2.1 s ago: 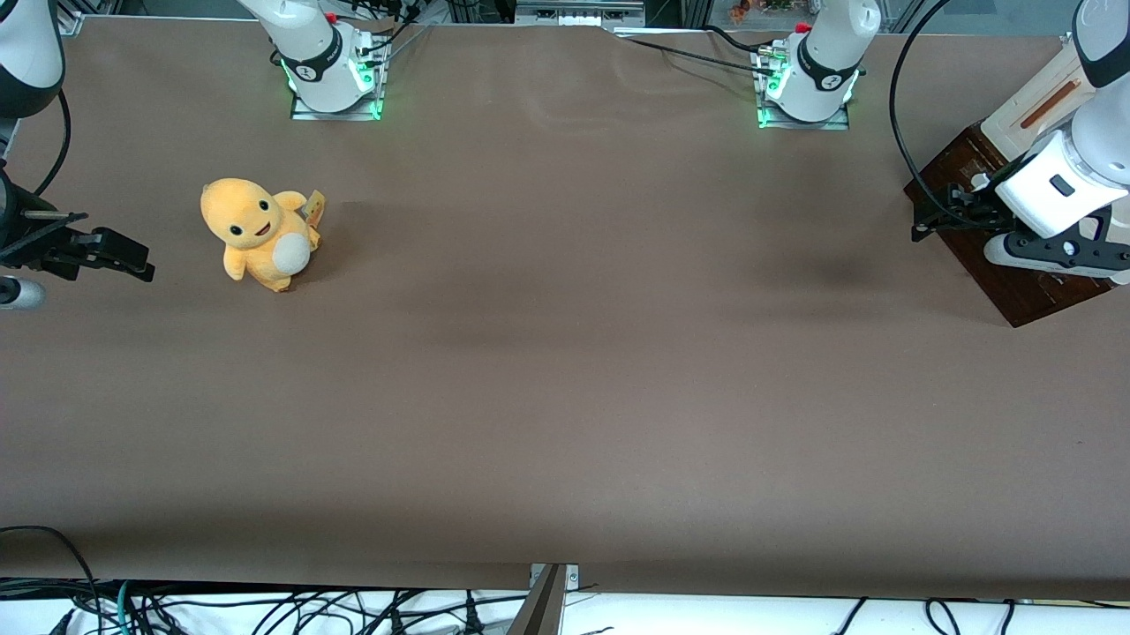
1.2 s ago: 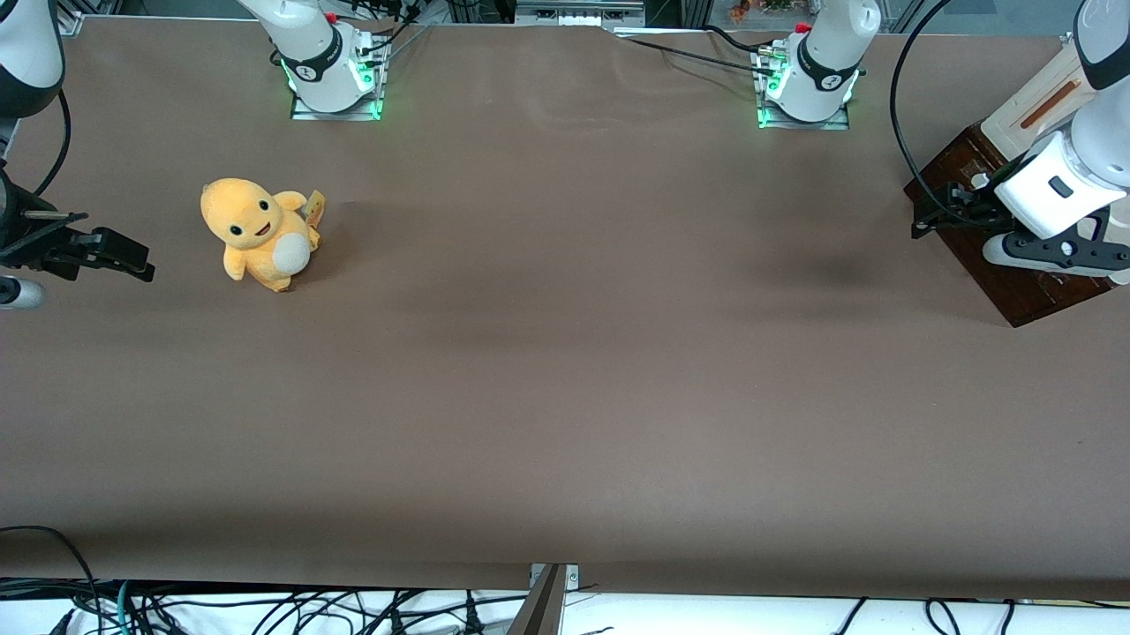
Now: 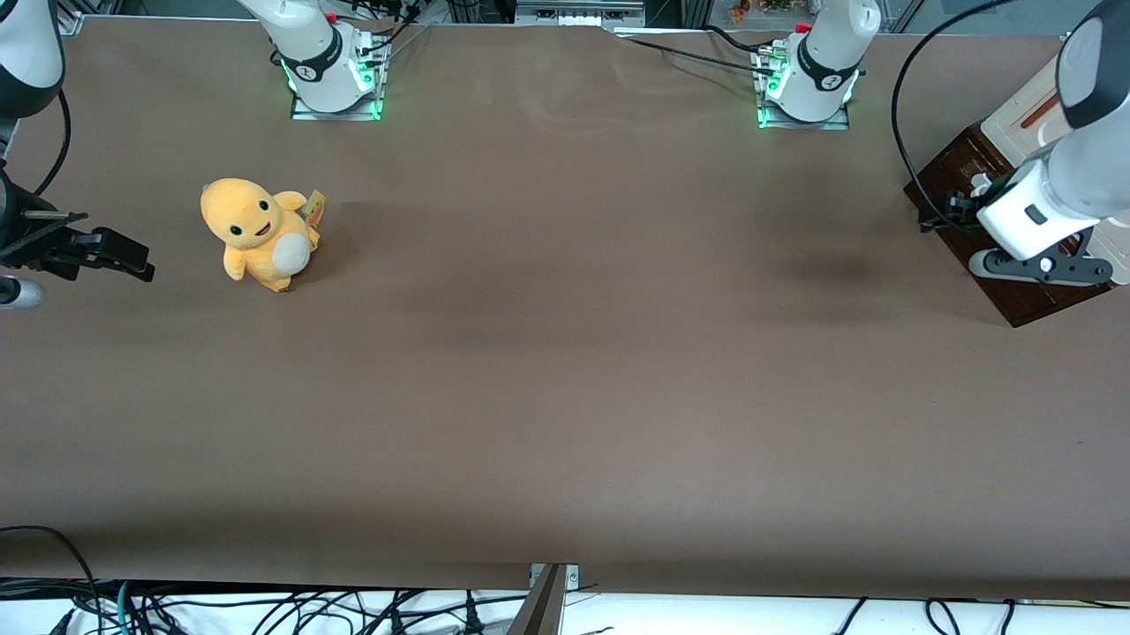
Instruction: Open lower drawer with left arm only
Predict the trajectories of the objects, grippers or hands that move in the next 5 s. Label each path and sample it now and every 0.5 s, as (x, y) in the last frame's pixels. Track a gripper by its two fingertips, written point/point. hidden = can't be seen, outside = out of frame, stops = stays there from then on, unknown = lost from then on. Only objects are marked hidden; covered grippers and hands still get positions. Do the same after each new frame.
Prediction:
gripper: (925, 225)/(992, 231) (965, 237)/(1040, 234) (946, 225)/(1015, 211) (926, 224)/(974, 208) (962, 218)/(1006, 200) (972, 218)/(1009, 198) (988, 221)/(1016, 204) (996, 219)/(1016, 207) (1004, 216)/(1011, 212) stops

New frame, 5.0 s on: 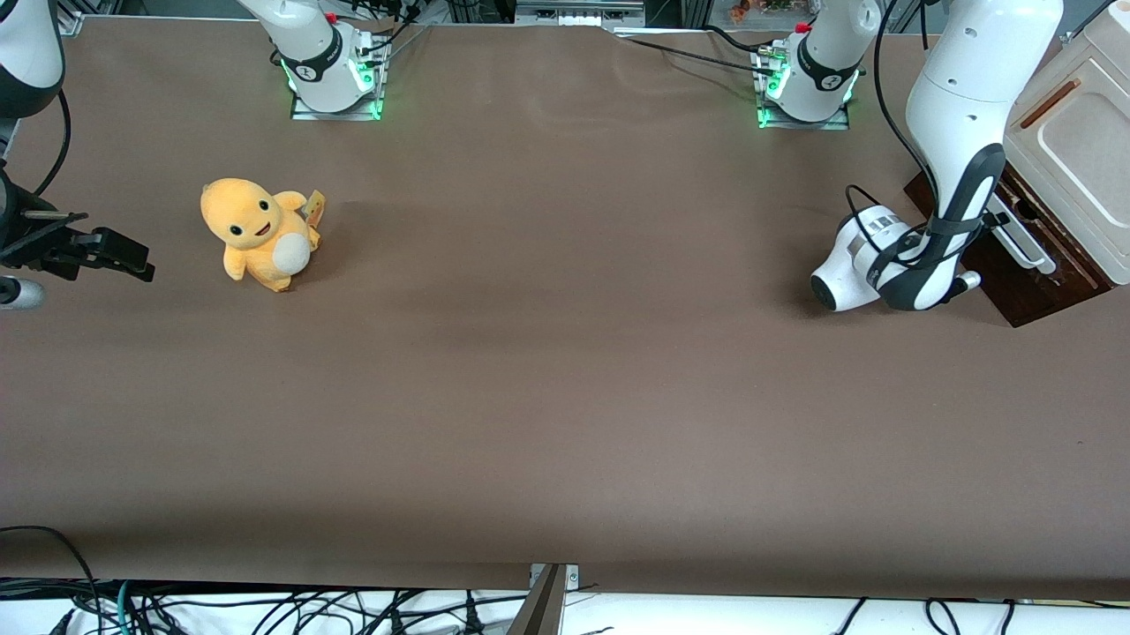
dark wooden drawer with white handle: (1051, 213) (1042, 217) (1035, 219) (1031, 221) (1023, 225) (1017, 227) (1012, 229) (1006, 232) stops
gripper: (1000, 219)/(1007, 214) (990, 223)/(997, 218) (983, 226)/(990, 221) (977, 231)/(984, 227) (967, 233)/(974, 228) (963, 234)/(970, 229) (957, 237)/(963, 232) (950, 240)/(957, 236) (938, 240)/(952, 231) (923, 249)/(957, 226) (903, 256)/(947, 234)

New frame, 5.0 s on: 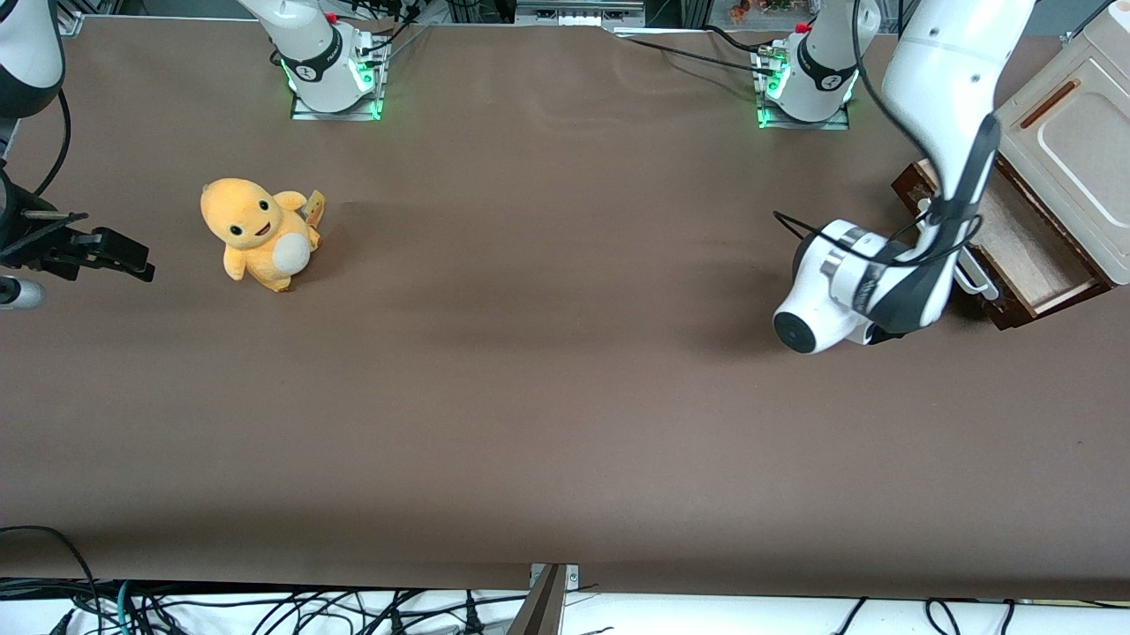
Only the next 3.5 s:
gripper: (899, 257)/(944, 235) (865, 264)/(926, 245) (888, 270)/(959, 252) (896, 268)/(965, 267) (901, 265)/(970, 270) (919, 250)/(988, 254) (923, 247)/(992, 251) (918, 234)/(986, 238)

